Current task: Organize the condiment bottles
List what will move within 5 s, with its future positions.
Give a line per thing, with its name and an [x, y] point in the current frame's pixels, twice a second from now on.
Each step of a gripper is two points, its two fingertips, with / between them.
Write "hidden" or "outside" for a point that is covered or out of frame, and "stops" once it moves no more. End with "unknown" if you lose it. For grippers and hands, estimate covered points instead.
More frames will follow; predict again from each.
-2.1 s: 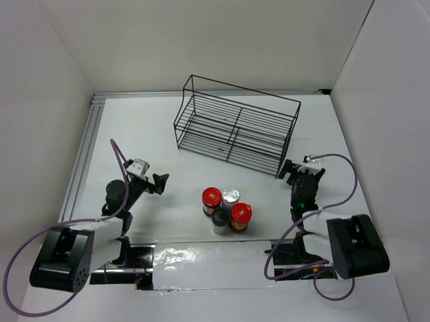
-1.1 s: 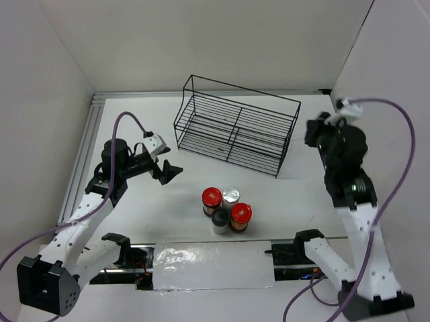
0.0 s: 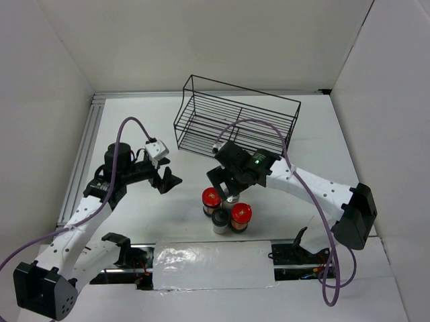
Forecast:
silver-lidded bottle with blue label: [230, 201] [230, 201] [230, 197] [243, 169] [261, 134] [276, 124] [279, 127] stops
robot's left gripper: [170, 161]/[182, 179] [170, 163]/[182, 181] [169, 164]/[181, 181] [169, 162]/[181, 180] [168, 162]/[180, 180] [168, 162]/[180, 180] [168, 163]/[180, 180] [168, 169]/[180, 186] [192, 176]/[190, 199] [210, 183]/[204, 204] [215, 186]/[209, 207]
robot's right gripper: [220, 197]/[241, 185] [223, 202]/[241, 192] [222, 200]/[236, 192] [210, 150]/[227, 142] [258, 105]/[277, 103] [271, 117]/[289, 117] [273, 118]/[290, 119] [266, 119]/[290, 119] [271, 112]/[297, 111] [266, 125]/[291, 122] [267, 127]/[293, 124]

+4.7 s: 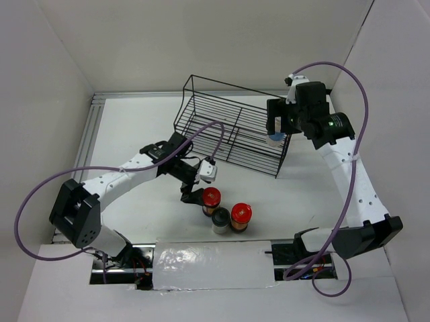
red-lidded dark sauce jar: [211, 201] [213, 200] [211, 196] [208, 157] [199, 116] [196, 104] stops
robot's left gripper: [210, 184]/[205, 205] [216, 186]/[209, 206] [215, 186]/[210, 203] [208, 142]/[212, 158] [191, 90]/[204, 103] [189, 92]/[203, 102] [188, 92]/[203, 102] [188, 86]/[205, 97] [182, 82]/[199, 96] [182, 89]/[199, 102] [181, 90]/[198, 103]
robot's right gripper: [267, 126]/[293, 123] [268, 127]/[293, 124] [269, 129]/[294, 127] [272, 126]/[298, 124] [274, 122]/[300, 122] [275, 122]/[302, 123] [274, 122]/[300, 120] [232, 160]/[251, 145] [208, 220]/[219, 197] [211, 225]/[223, 203] [214, 225]/[223, 209]

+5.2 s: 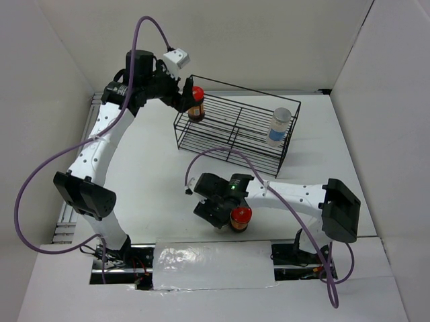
black-capped clear bottle: [220, 219] [210, 172] [234, 134] [245, 124] stops
red-lidded jar with orange label: [241, 218] [241, 217] [241, 217] [241, 217] [241, 217] [241, 217] [241, 217] [241, 217] [241, 217] [240, 218] [232, 210]
robot's left gripper: [179, 90]/[196, 103] [176, 89]/[193, 101] [164, 85]/[182, 96] [162, 87]/[180, 97] [161, 89]/[179, 99] [162, 92]/[180, 102] [162, 93]/[180, 102] [164, 98]/[174, 104] [149, 153]/[161, 159] [144, 154]/[158, 161] [143, 153]/[157, 159]
robot's right gripper: [214, 224]/[223, 208] [196, 183]/[208, 169] [228, 132]/[245, 124] [239, 122]/[257, 117] [238, 124]/[254, 119] [236, 124]/[258, 118] [232, 108]/[256, 99] [213, 122]/[216, 118] [221, 190]/[241, 177] [226, 220]/[248, 209] [231, 219]/[248, 212]

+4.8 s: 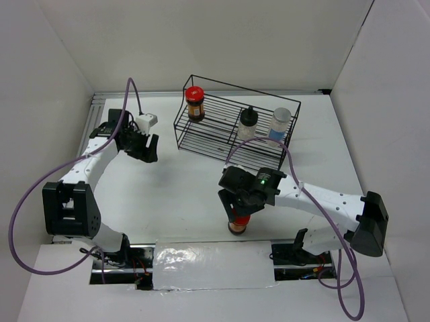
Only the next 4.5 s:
red-lidded jar with orange label: [239, 220] [217, 189] [214, 158] [216, 126] [219, 112] stops
robot's left gripper: [143, 153]/[157, 159] [140, 153]/[154, 158] [136, 151]/[150, 156] stops
robot's right gripper: [230, 220]/[248, 212] [215, 204]/[232, 193] [210, 130]/[228, 121] [209, 113]/[226, 105] [211, 108]/[229, 101] [211, 108]/[228, 102] [207, 105]/[229, 98] [259, 70]/[287, 69] [326, 117]/[348, 129] [324, 130]/[345, 144]

